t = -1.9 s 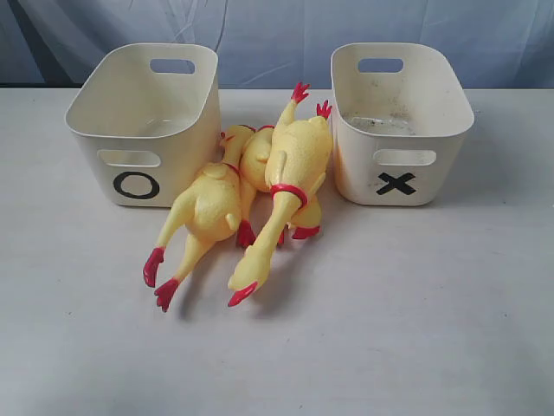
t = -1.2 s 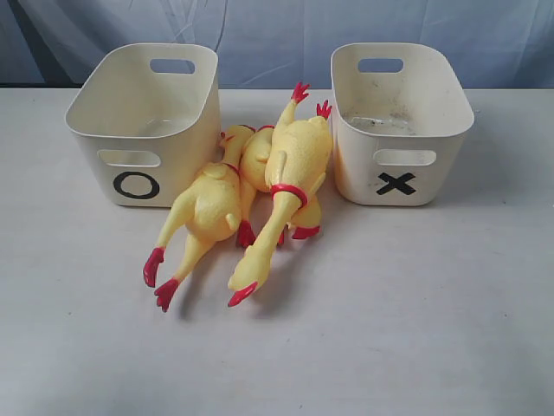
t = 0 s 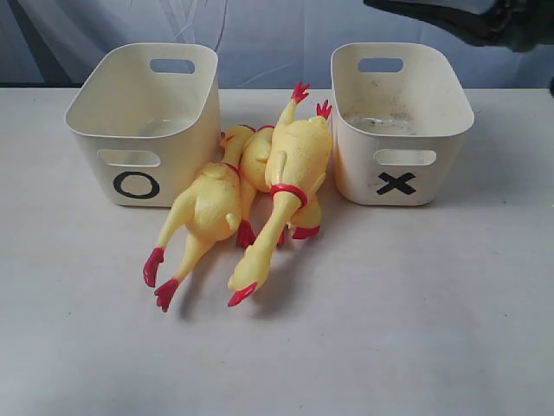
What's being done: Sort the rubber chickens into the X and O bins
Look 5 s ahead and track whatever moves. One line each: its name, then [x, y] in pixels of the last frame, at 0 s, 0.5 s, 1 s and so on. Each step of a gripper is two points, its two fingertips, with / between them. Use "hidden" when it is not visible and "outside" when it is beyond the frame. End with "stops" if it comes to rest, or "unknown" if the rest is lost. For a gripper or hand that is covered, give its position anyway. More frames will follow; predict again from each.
whole yellow rubber chicken: [289, 176] [289, 176] [289, 176] [289, 176] [289, 176] [287, 177] [285, 177] [282, 167] [265, 102] [248, 36] [145, 17]
robot's right gripper: outside outside [228, 80]/[228, 80] [348, 184]/[348, 184] [262, 209]/[262, 209] [255, 207]/[311, 203] [262, 224]/[288, 225] [270, 229]/[283, 230] [265, 243]/[278, 246] [254, 114]/[268, 110] [132, 25]/[144, 19]

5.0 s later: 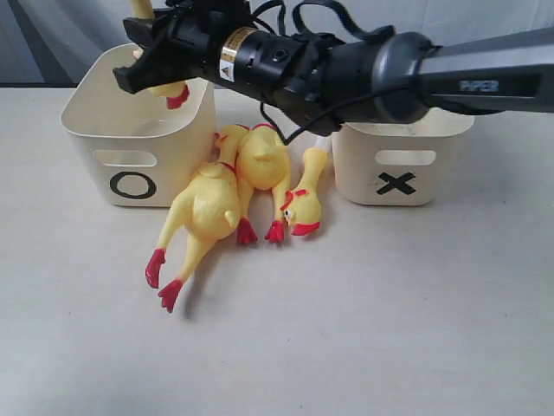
whole yellow rubber chicken: [145, 17] [126, 42] [124, 50] [121, 58] [119, 62] [119, 62] [119, 62] [119, 62] [119, 62] [117, 55] [115, 54]
whole yellow rubber chicken: [205, 209] [205, 209] [193, 212] [181, 215] [174, 217] [174, 218] [198, 217] [200, 148] [127, 44] [113, 65] [102, 44]
cream bin marked O: [141, 125] [141, 125] [134, 120] [127, 116] [123, 114] [123, 114] [123, 114] [123, 114] [123, 114] [118, 107] [115, 105]
robot's right gripper: [132, 25]/[144, 19] [116, 55]/[161, 37] [148, 27]/[191, 8] [193, 168]/[226, 141] [150, 210]/[199, 186] [155, 225]/[197, 212] [207, 220]/[218, 214] [215, 140]/[221, 136] outside [147, 71]/[151, 65] [122, 26]/[124, 20]

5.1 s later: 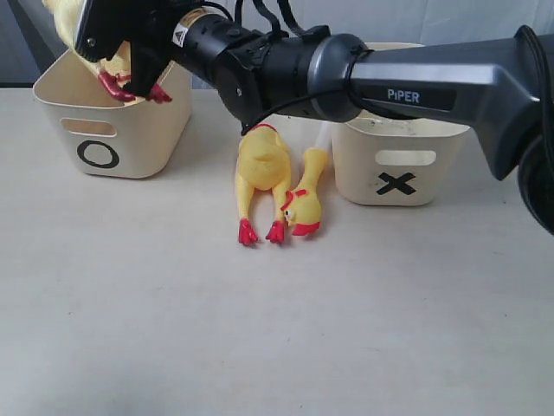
whole yellow rubber chicken: [100, 36] [98, 34] [93, 46] [91, 68] [97, 72] stops
headless rubber chicken body: [262, 175] [262, 175] [262, 175] [262, 175] [263, 175] [265, 174] [267, 172] [270, 170] [280, 83] [375, 108] [390, 118]
robot's right gripper: outside outside [139, 60]/[148, 32] [147, 95]/[159, 60] [217, 89]/[226, 51] [220, 122]/[239, 91] [249, 179]/[268, 152] [262, 171]/[272, 157] [270, 60]/[281, 48] [380, 27]/[388, 20] [307, 74]/[352, 48]

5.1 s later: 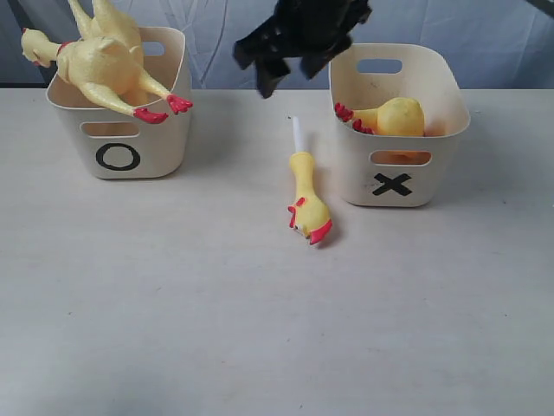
headless rubber chicken body: [390, 119] [390, 119] [411, 121] stops
rubber chicken head and neck with white tube: [306, 192] [306, 192] [307, 192] [319, 121] [331, 51] [392, 34] [392, 93] stops
cream bin marked X: [396, 125] [398, 125] [411, 127] stops
robot's right gripper: [266, 92]/[307, 74] [251, 178]/[287, 162] [292, 208]/[326, 187] [287, 231]/[316, 216] [278, 82]/[297, 70] [380, 23]/[398, 6] [379, 43]/outside [466, 106]/[538, 61] outside outside outside

